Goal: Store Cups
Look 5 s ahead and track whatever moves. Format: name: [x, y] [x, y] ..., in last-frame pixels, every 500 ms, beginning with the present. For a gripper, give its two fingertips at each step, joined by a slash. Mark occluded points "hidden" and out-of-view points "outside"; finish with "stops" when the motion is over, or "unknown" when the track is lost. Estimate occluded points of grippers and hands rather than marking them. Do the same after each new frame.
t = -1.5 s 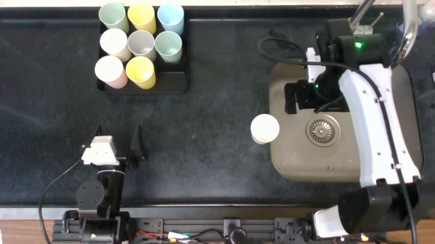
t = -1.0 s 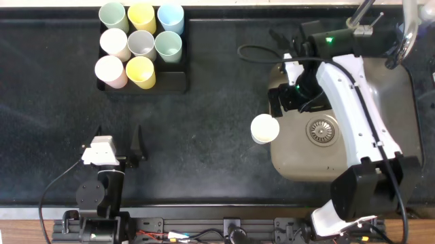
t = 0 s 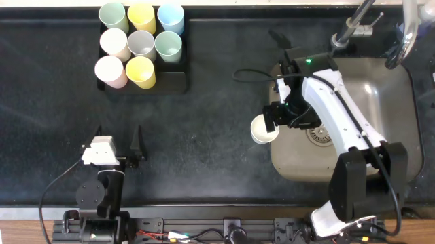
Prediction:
white plastic cup: [265, 129] [265, 129] [265, 129] [265, 128] [264, 128] [264, 108] [232, 79] [193, 57] [175, 56] [173, 64] [173, 67]
robot's right gripper: [270, 131]/[301, 127] [276, 128]/[289, 127] [274, 127]/[285, 126] [276, 129]/[280, 129] [277, 129]/[277, 129] [277, 109]/[277, 109] [246, 81]/[247, 81] [197, 60]/[198, 60] [189, 61]/[189, 61] [185, 68]/[185, 68] [185, 70]/[185, 70]

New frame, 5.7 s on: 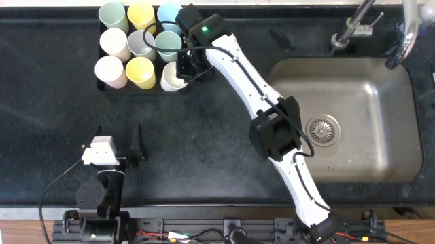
robot's right gripper: [187, 82]/[187, 82] [185, 79]/[185, 79] [185, 79]/[187, 79] [184, 77]/[191, 78] [177, 73]/[190, 75] [167, 58]/[194, 59] [203, 31]/[240, 23] [264, 60]/[305, 52] [313, 71]/[359, 70] [313, 93]/[356, 91] [309, 108]/[347, 107]

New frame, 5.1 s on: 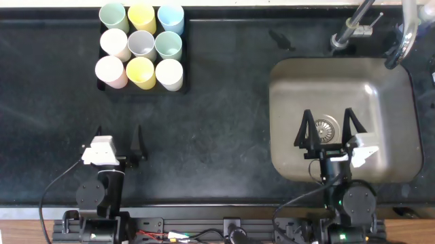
robot's right gripper: [308, 111]/[346, 109] [305, 118]/[340, 116] [306, 119]/[341, 121] [293, 124]/[331, 119] stops

